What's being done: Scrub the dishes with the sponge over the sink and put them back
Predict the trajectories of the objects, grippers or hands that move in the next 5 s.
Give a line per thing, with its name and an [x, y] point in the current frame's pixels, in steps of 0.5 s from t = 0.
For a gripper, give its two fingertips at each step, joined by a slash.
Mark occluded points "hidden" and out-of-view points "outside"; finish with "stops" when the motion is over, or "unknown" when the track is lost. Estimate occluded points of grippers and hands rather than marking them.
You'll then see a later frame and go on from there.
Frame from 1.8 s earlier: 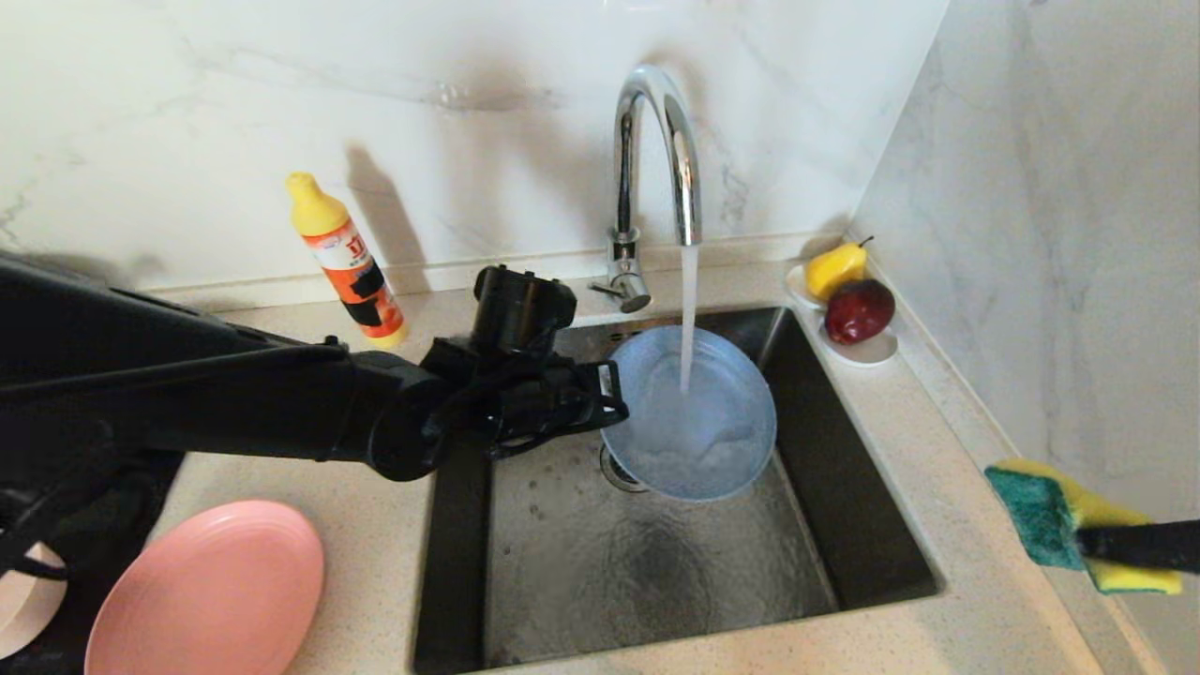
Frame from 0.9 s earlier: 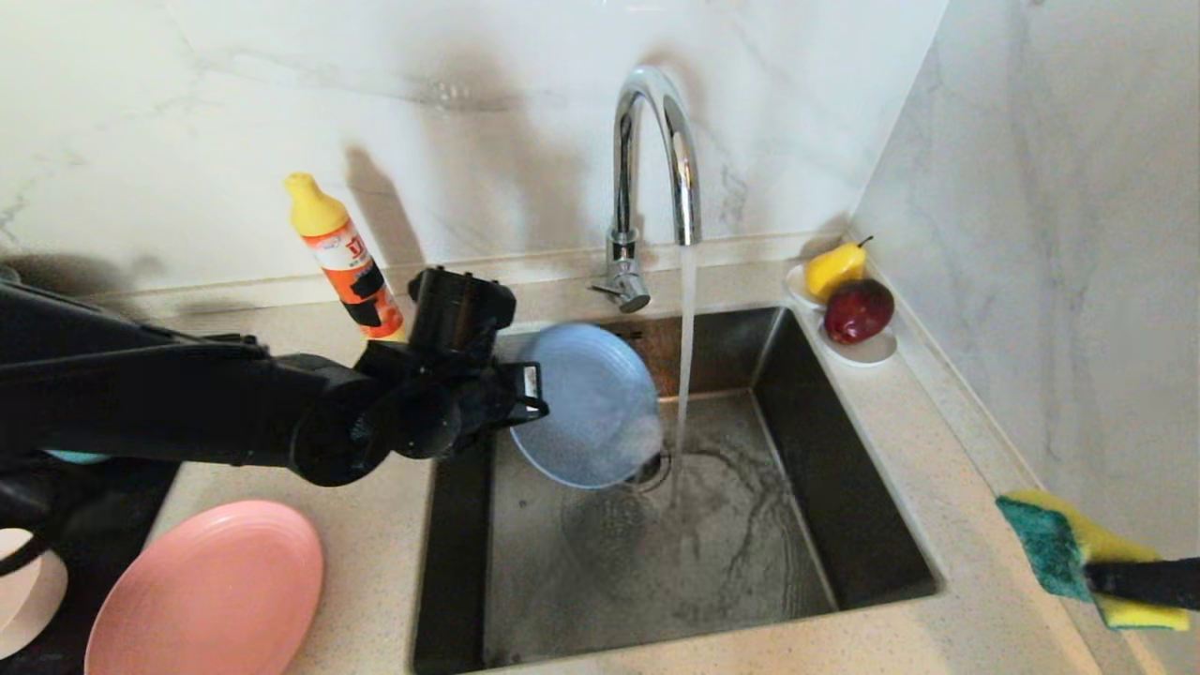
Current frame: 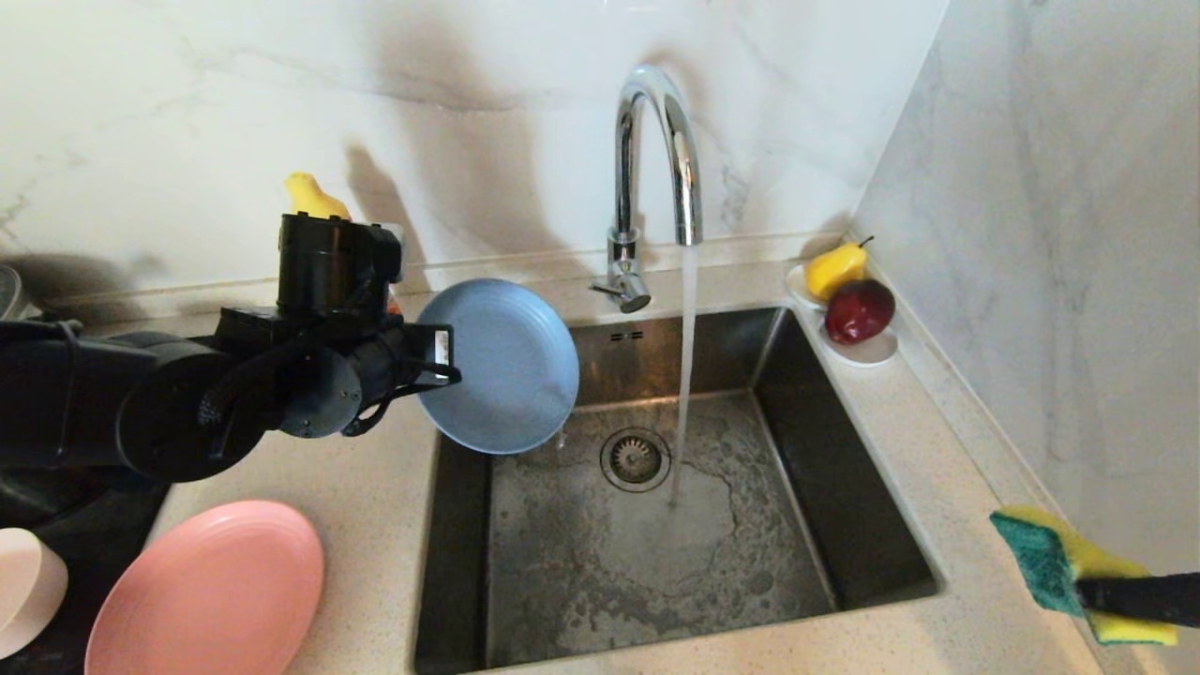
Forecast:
blue plate: [493, 366] [485, 361] [474, 352] [386, 363] [285, 389] [251, 408] [261, 417] [266, 418] stops
yellow and green sponge: [1080, 576] [1070, 581] [1059, 579] [1049, 578] [1040, 574] [1035, 568] [1033, 568] [1034, 577] [1035, 586] [1035, 594] [1032, 598]
robot's left gripper: [411, 340]/[412, 340] [400, 330]/[401, 330] [386, 318]/[388, 319] [288, 347]/[289, 347] [156, 386]/[158, 386] [143, 420]/[144, 419] [173, 440]/[174, 440] [147, 438]/[189, 408] [76, 485]/[104, 473] [31, 617]/[54, 611] [44, 637]/[132, 599]
robot's right gripper: [1089, 589]/[1089, 589] [1078, 593]/[1079, 593] [1067, 590]/[1068, 590] [1054, 590]/[1055, 590] [1044, 587]/[1045, 588] [1036, 577]/[1037, 577] [1037, 576]/[1038, 576] [1038, 578]/[1039, 578] [1040, 591]/[1041, 591] [1040, 611]/[1041, 611] [1039, 611]/[1040, 611]

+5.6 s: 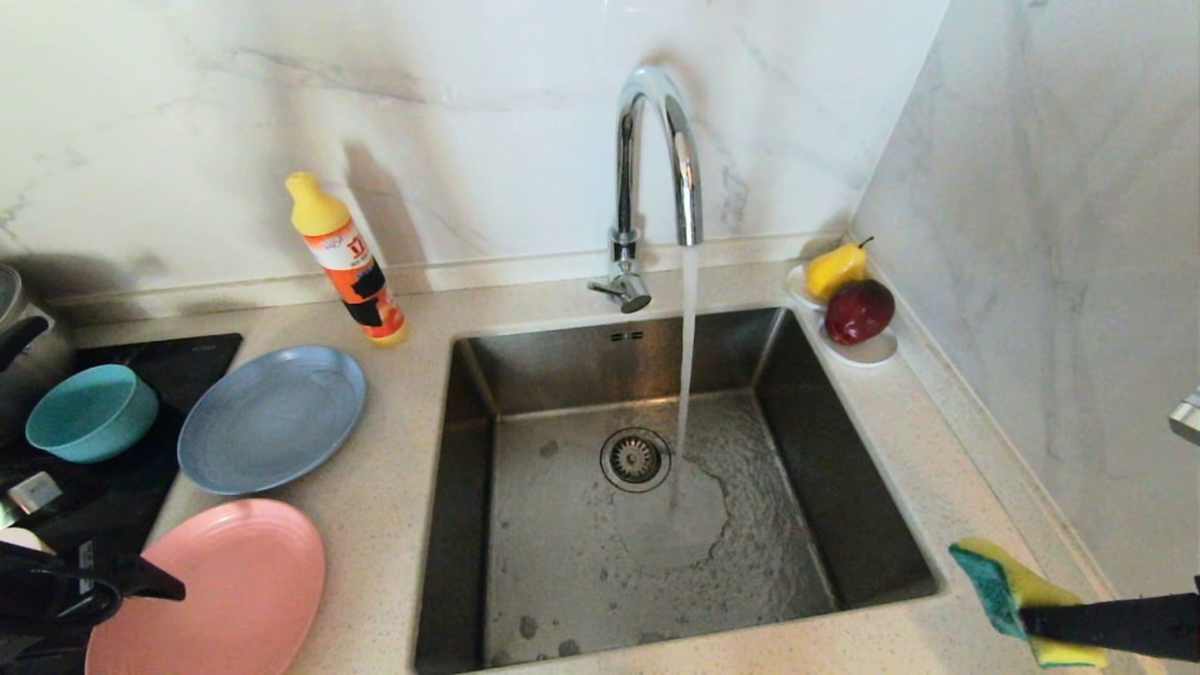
blue plate: [272, 420] [272, 420] [272, 420] [272, 416] [278, 364] stops
pink plate: [206, 609] [207, 609] [218, 607] [233, 600] [243, 576] [248, 573] [334, 532] [421, 491] [536, 454] [651, 441] [686, 443]
yellow and green sponge: [1027, 602] [1028, 598] [1029, 598] [1029, 598] [1029, 599] [1029, 591] [1052, 589] [1075, 588] [1077, 580] [1064, 581] [1057, 585]
robot's left gripper: [76, 647]/[178, 591] [103, 636]/[201, 573] [125, 633]/[216, 567] [135, 620]/[183, 590] [146, 634]/[150, 632] [118, 602]/[120, 602] [116, 552]/[117, 551] [266, 489]/[267, 489] [444, 431]/[445, 431] [556, 429]/[557, 429] [616, 419]/[617, 419]
robot's right gripper: [1031, 616]/[1032, 616] [1032, 610]/[1033, 611] [1034, 611]/[1035, 611] [1034, 611]/[1035, 611] [1035, 614]/[1035, 614] [1030, 602]/[1032, 602] [1043, 599]/[1044, 599] [1081, 602]/[1081, 602] [1088, 602]/[1089, 602] [1066, 595]/[1067, 595] [1065, 595]/[1065, 595]

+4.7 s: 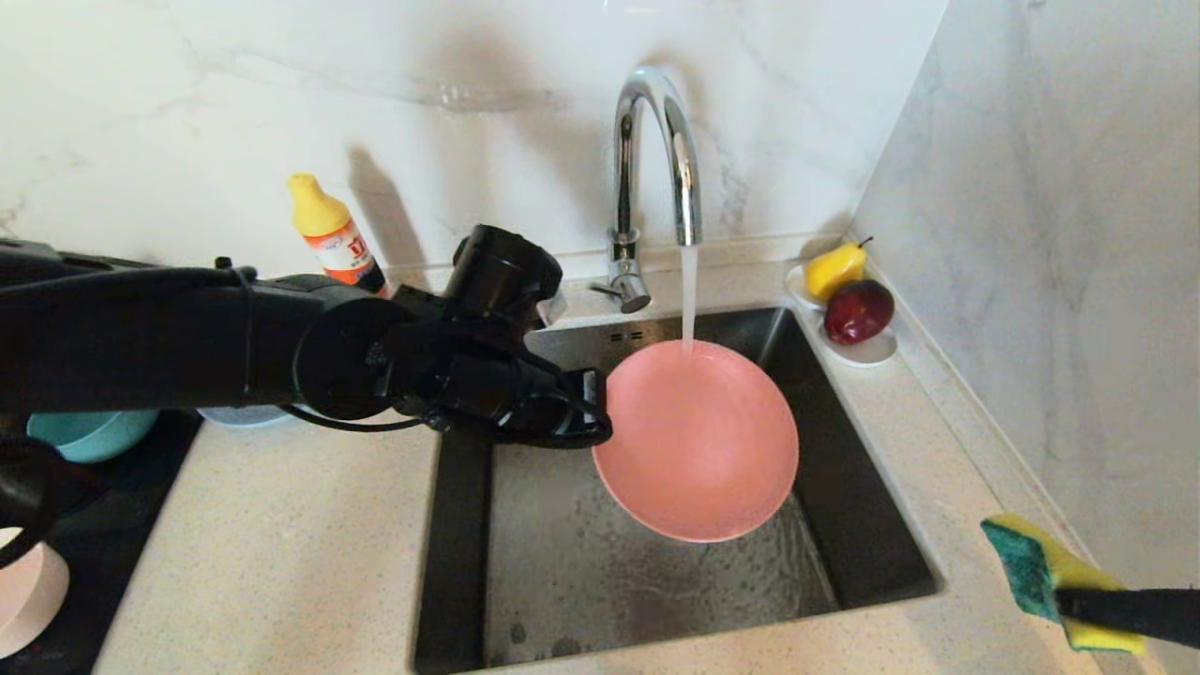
pink plate: [696, 441] [678, 444] [611, 437] [531, 413] [517, 405] [511, 459] [523, 521] [540, 531] [557, 540] stops
yellow and green sponge: [1059, 585] [1055, 585] [1041, 583] [1026, 582] [1023, 574] [980, 569] [874, 584] [744, 585] [615, 586] [552, 578] [547, 550]
robot's left gripper: [594, 424]/[595, 423] [622, 425]/[624, 424] [529, 424]/[530, 424] [453, 389]/[454, 389] [428, 371]/[429, 371] [387, 444]/[388, 444] [429, 446]/[431, 446] [458, 469]/[459, 470] stops
robot's right gripper: [1066, 597]/[1067, 597] [1062, 595]/[1063, 595] [1048, 599]/[1049, 599] [1030, 596]/[1031, 596] [1029, 588]/[1029, 589] [1005, 574]/[1005, 574] [871, 601]/[872, 600] [682, 610]/[684, 609] [575, 606]/[577, 605] [530, 588]/[532, 587] [547, 548]/[549, 548]

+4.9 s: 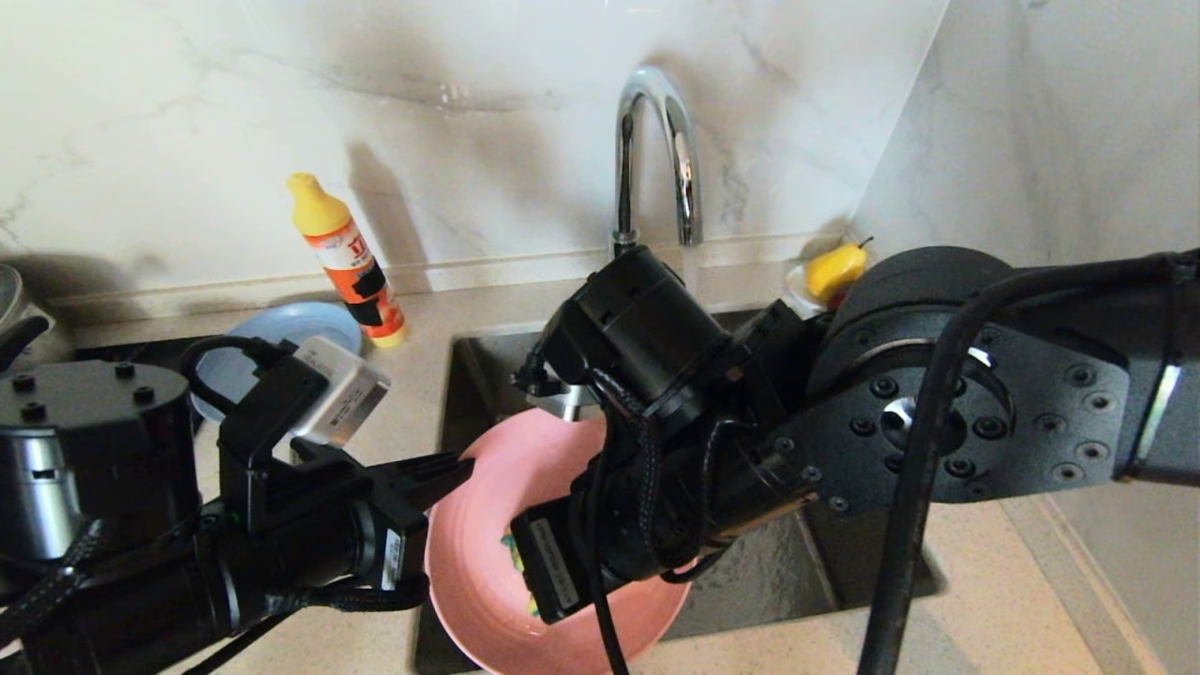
pink plate: [561, 546] [558, 547] [556, 543] [556, 541] [557, 543] [557, 547] [554, 544] [551, 540] [553, 540] [576, 510] [621, 465]
yellow and green sponge: [540, 566] [565, 504] [614, 505] [617, 537] [552, 569] [518, 506] [590, 522] [559, 563] [552, 524] [768, 401] [990, 321]
robot's left gripper: [464, 464]/[465, 464] [457, 471]/[458, 472] [452, 466]/[453, 467] [453, 459]/[454, 460] [457, 461]/[459, 461] [455, 467]/[456, 467] [450, 463]/[452, 464] [446, 459]/[447, 460] [448, 458]/[449, 459] [462, 449]/[463, 449] [526, 408]/[527, 408]
robot's right gripper: [536, 571]/[538, 570] [565, 494]/[568, 494] [635, 484]/[636, 484] [633, 562]/[635, 562] [546, 576]/[548, 576] [511, 509]/[513, 509] [604, 511]/[605, 510] [563, 613]/[565, 612] [525, 527]/[527, 526] [699, 392]/[701, 392] [1153, 399]/[1153, 400]

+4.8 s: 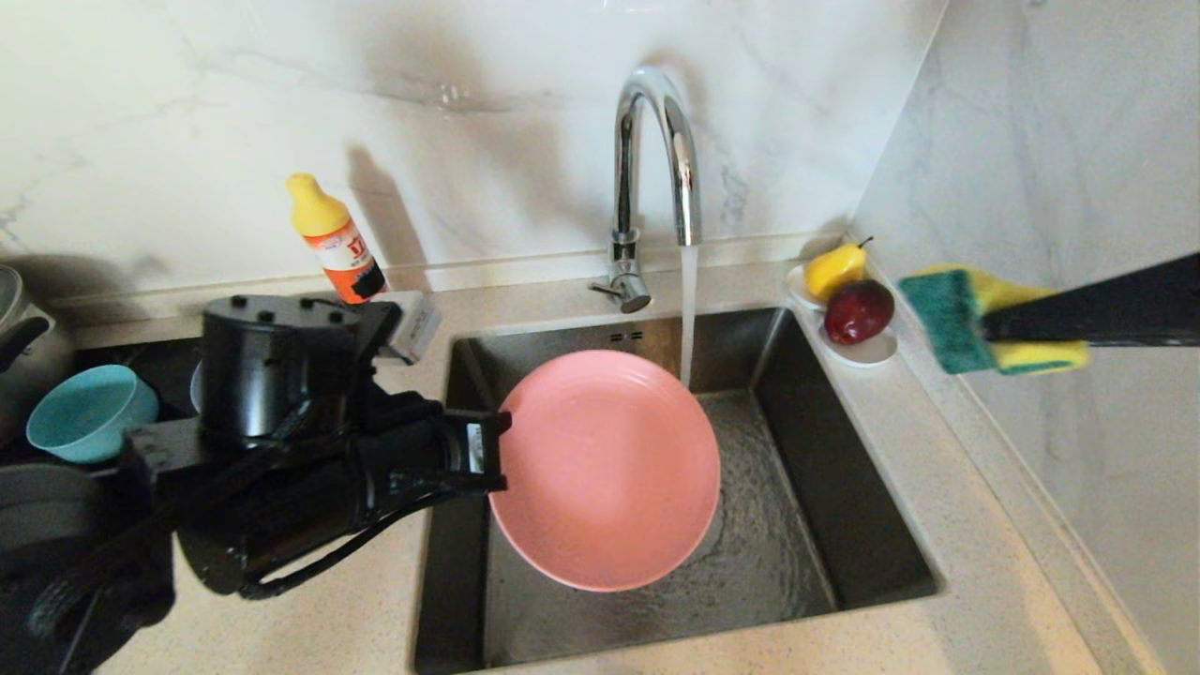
pink plate: [604, 471] [647, 457] [691, 444] [691, 430] [605, 417] [519, 404] [436, 421] [359, 483] [283, 546] [239, 572] [232, 558]
yellow and green sponge: [990, 321] hidden hidden hidden hidden hidden [1179, 635] [1164, 638] [1148, 641] [1129, 642] [1104, 640]
robot's left gripper: [500, 420]/[501, 420] [560, 398]/[560, 398] [609, 394]/[610, 394] [638, 401]/[639, 401] [540, 403]/[542, 403] [411, 375]/[412, 375] [375, 340]/[377, 340] [241, 393]/[242, 393] [114, 585]/[116, 585] [115, 555]/[117, 555] [113, 525]/[114, 524]
robot's right gripper: [990, 328]/[991, 329] outside outside outside outside outside outside outside outside outside [1122, 659]/[1122, 658]

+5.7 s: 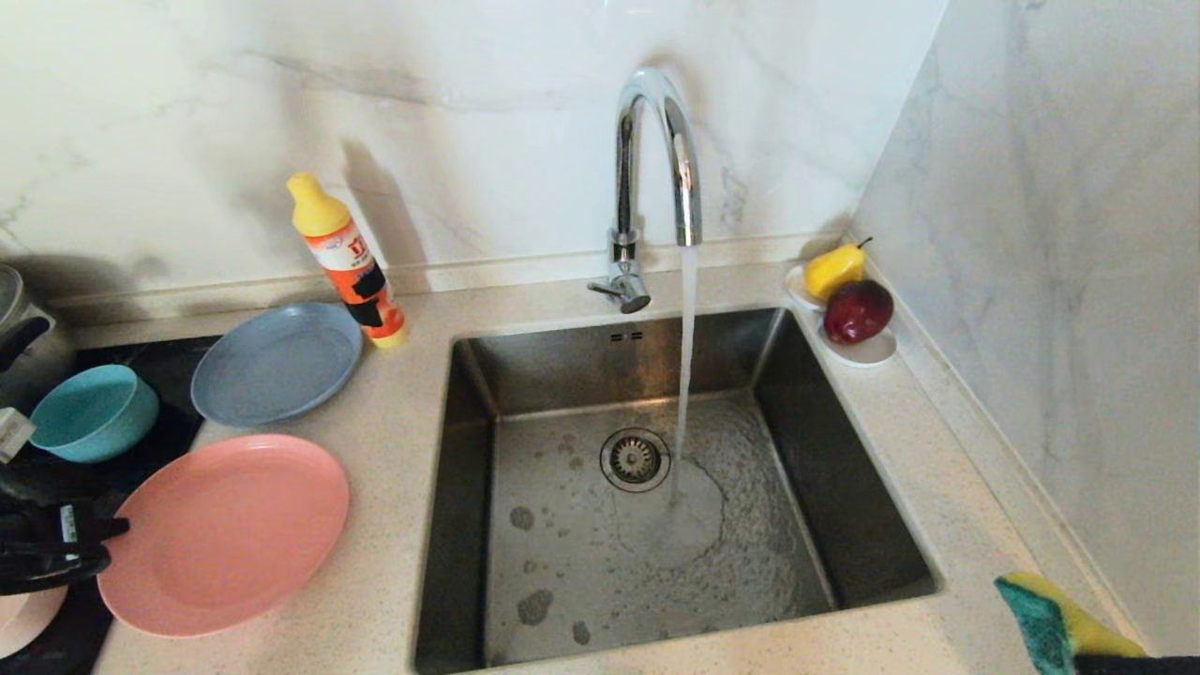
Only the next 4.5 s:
yellow and green sponge: [1069, 637] [1059, 639] [1049, 640] [1039, 641] [1032, 640] [1034, 639] [1036, 642] stops
robot's left gripper: [118, 529]/[119, 529] [112, 548]/[113, 548] [102, 521]/[103, 521] [90, 531]/[113, 527] [60, 480]/[135, 470] [153, 315]/[155, 315] [223, 212]/[225, 212] outside outside outside
robot's right gripper: [1086, 664]/[1087, 664] [1077, 665]/[1078, 665] [1064, 650]/[1065, 650] [1047, 659]/[1048, 659] [1045, 662]/[1046, 662] [1047, 661]/[1048, 661] [1046, 654]/[1048, 654] [1049, 664]/[1050, 664] stops

